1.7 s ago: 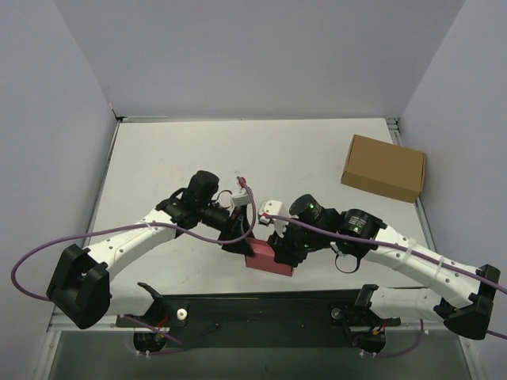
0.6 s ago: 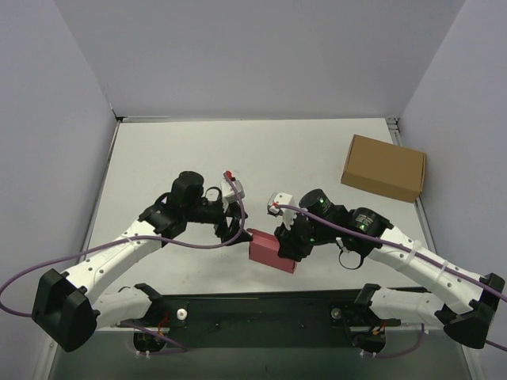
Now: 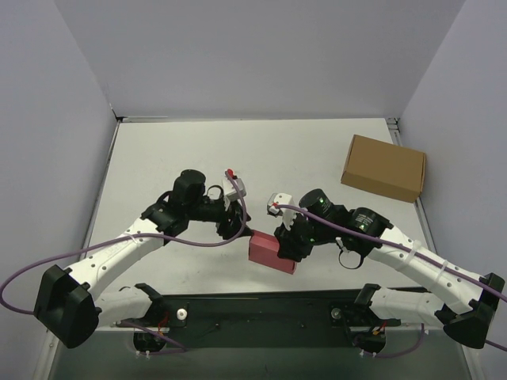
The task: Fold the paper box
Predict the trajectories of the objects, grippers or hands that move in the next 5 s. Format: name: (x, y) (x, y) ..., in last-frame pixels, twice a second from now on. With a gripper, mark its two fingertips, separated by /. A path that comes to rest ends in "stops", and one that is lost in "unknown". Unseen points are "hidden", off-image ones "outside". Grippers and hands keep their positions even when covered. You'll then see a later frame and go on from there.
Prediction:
pink paper box: (273, 252) (273, 251) (274, 249) (276, 245) (277, 241) (277, 242) (274, 246) stops
robot's left gripper: (250, 219)/(254, 232) (254, 228)/(255, 231) (255, 229)/(256, 230) (255, 228)/(256, 229) (255, 224)/(256, 225) (257, 227)/(257, 227) (254, 233)/(254, 233) (251, 231)/(251, 231) (252, 233)/(252, 233) stops
robot's right gripper: (279, 255)/(283, 246) (279, 255)/(283, 246) (280, 252)/(285, 243) (281, 249)/(286, 240) (280, 244)/(286, 235) (281, 245)/(287, 236) (278, 252)/(284, 243) (274, 251)/(279, 242) (274, 252)/(280, 244) stops

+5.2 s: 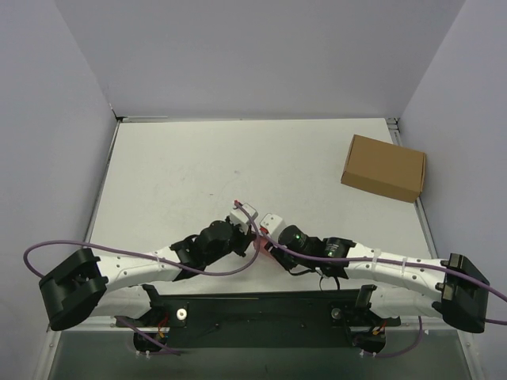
robot's right gripper: (277, 255)/(283, 247) (277, 251)/(294, 237) (294, 251)/(314, 243) (299, 254)/(312, 249) (299, 257)/(307, 254) (299, 258)/(306, 255) (300, 259)/(306, 257) (302, 255)/(306, 254) (302, 248)/(306, 248) stops

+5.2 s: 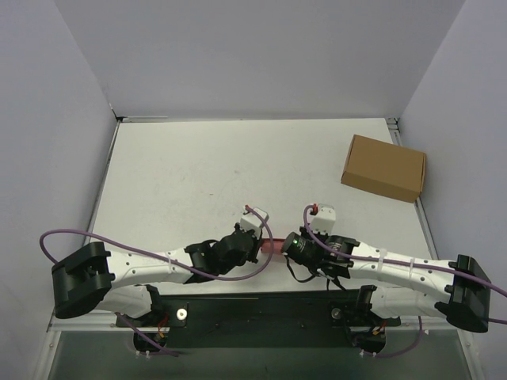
robot's right gripper: (303, 245)/(306, 245) (303, 245)/(307, 246) (301, 246)/(310, 247) (296, 252)/(318, 256) (310, 248)/(318, 250) (304, 242)/(310, 244) (304, 242)/(309, 242) (305, 241)/(309, 242) (305, 244)/(308, 245) stops

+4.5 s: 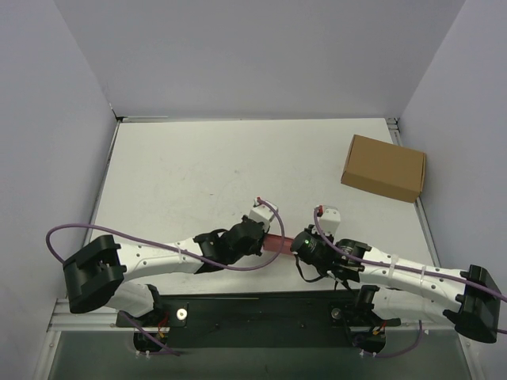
robot's left gripper: (264, 235)/(264, 235) (260, 240)/(262, 241) (242, 236)/(256, 247) (250, 234)/(259, 241) (260, 230)/(267, 236) (264, 232)/(269, 236) (269, 232)/(270, 232) stops

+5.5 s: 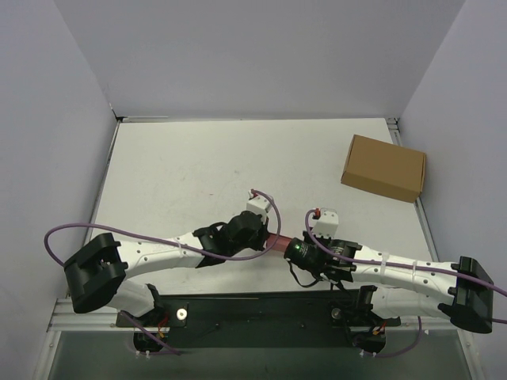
robot's right gripper: (307, 249)/(310, 249) (307, 248)/(310, 249) (307, 248)/(310, 249) (307, 248)/(310, 249) (307, 249)/(310, 249) (307, 249)/(310, 249) (308, 249)/(312, 250) (308, 250)/(312, 250) (308, 250)/(311, 250) (305, 245)/(323, 250) (310, 242)/(322, 250)

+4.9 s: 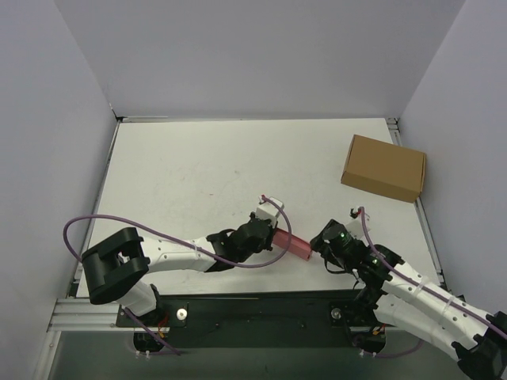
robot's right gripper: (312, 242)/(324, 250) (308, 242)/(318, 250) (308, 245)/(316, 251) (305, 248)/(312, 253) (306, 248)/(320, 257) (305, 247)/(320, 256) (305, 248)/(319, 257) (305, 250)/(318, 259) (303, 251)/(313, 260) stops

